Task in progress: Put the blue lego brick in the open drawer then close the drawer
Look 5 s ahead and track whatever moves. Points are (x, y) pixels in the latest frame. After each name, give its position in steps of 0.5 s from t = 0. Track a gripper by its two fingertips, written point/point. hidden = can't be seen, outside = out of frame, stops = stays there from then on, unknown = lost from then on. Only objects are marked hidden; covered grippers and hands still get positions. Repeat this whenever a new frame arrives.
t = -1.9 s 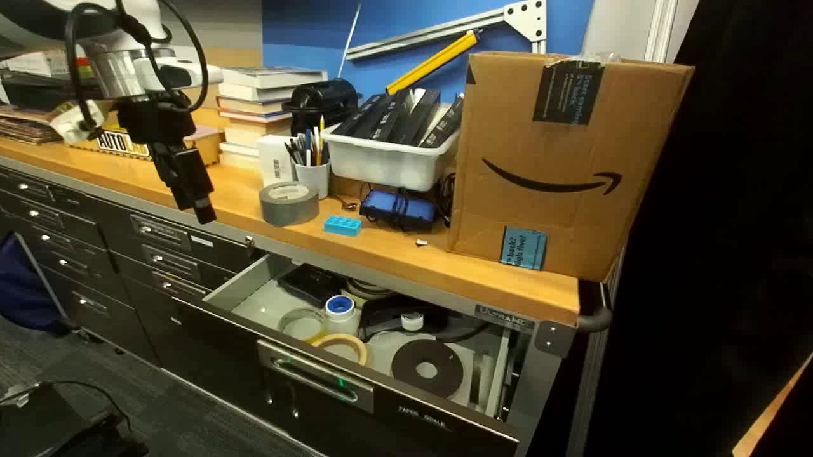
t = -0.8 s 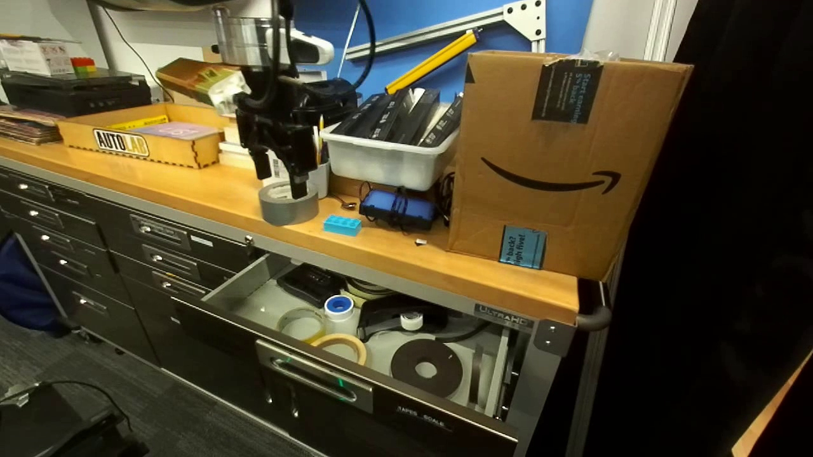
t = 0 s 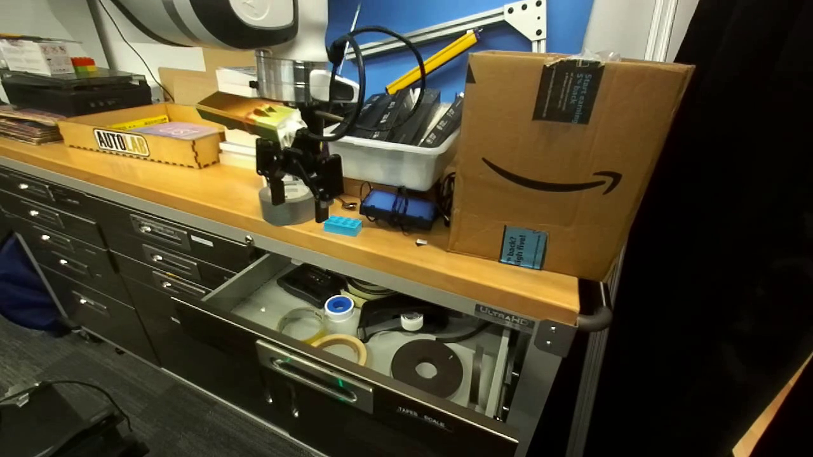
blue lego brick: (342, 225) (342, 225) (344, 219) (344, 217) (344, 218) (347, 219) (355, 222) (363, 225) (361, 221) stops
gray duct tape roll: (288, 203) (284, 198) (272, 196) stops
gripper: (322, 221)/(281, 206) (336, 221)/(298, 209) (334, 209)/(301, 203) (349, 207)/(316, 201) (361, 212)/(328, 205) (359, 225)/(327, 216) (353, 232)/(335, 225) (346, 236)/(343, 234) (350, 245)/(345, 241) (345, 230)/(336, 213) (340, 219)/(334, 197)

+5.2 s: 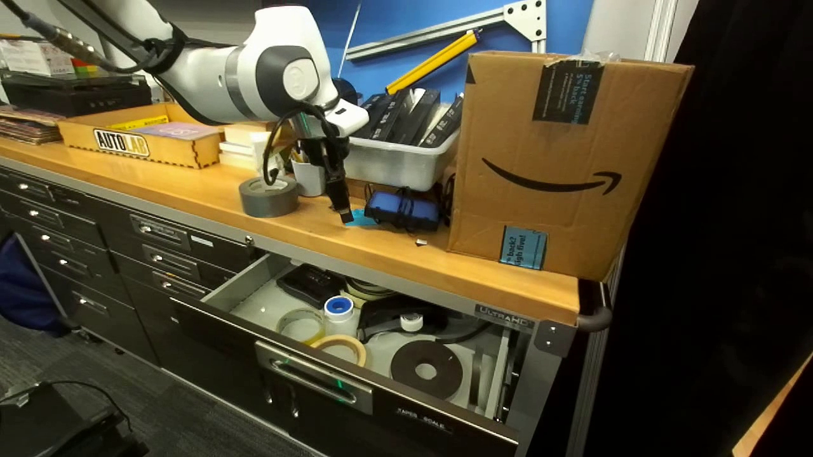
blue lego brick: (360, 218) (360, 220) (340, 245) (318, 272) (297, 298) (302, 325) (303, 326) hidden hidden hidden hidden
black drawer with metal handle: (356, 348) (356, 348) (356, 348) (356, 348) (356, 348) (356, 348) (356, 348) (365, 333) (376, 317) (384, 306) (384, 306)
gripper: (348, 221)/(344, 198) (358, 228)/(356, 210) (357, 229)/(356, 220) (331, 246)/(330, 237) (297, 306)/(291, 296) (295, 334)/(275, 313) (280, 385)/(240, 357) (286, 397)/(255, 372) (309, 343)/(290, 323) (314, 313)/(301, 296) (270, 272)/(246, 258)

